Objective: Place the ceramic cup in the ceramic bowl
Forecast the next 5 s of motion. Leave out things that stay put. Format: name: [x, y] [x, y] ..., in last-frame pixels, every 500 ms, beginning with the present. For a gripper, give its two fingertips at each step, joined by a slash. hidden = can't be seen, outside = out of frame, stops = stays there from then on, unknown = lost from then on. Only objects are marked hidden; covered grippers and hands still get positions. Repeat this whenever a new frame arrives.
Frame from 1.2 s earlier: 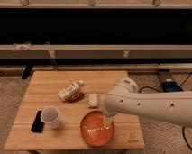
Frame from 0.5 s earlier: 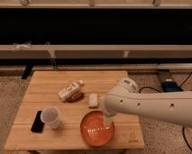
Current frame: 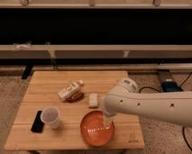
white cup: [51, 117] [51, 117] [51, 117] [51, 117] [51, 117] [51, 117] [51, 117] [51, 117] [55, 115] [58, 111] [76, 109]
robot's right gripper: [105, 124]/[98, 100] [105, 124]/[98, 100] [104, 124]/[97, 100] [89, 130]/[75, 107] [67, 131]/[48, 113] [62, 130]/[44, 114] [64, 129]/[47, 115] [64, 128]/[51, 116] [60, 124]/[56, 120] [62, 119]/[61, 117] [79, 117]/[78, 116]

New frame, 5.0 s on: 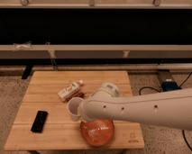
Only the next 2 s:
white cup: [76, 109] [89, 113] [98, 116] [99, 117] [101, 119]
robot's right gripper: [79, 117]/[78, 116] [96, 125]/[92, 115] [105, 134]/[97, 112] [110, 136]/[101, 113] [111, 134]/[103, 109]

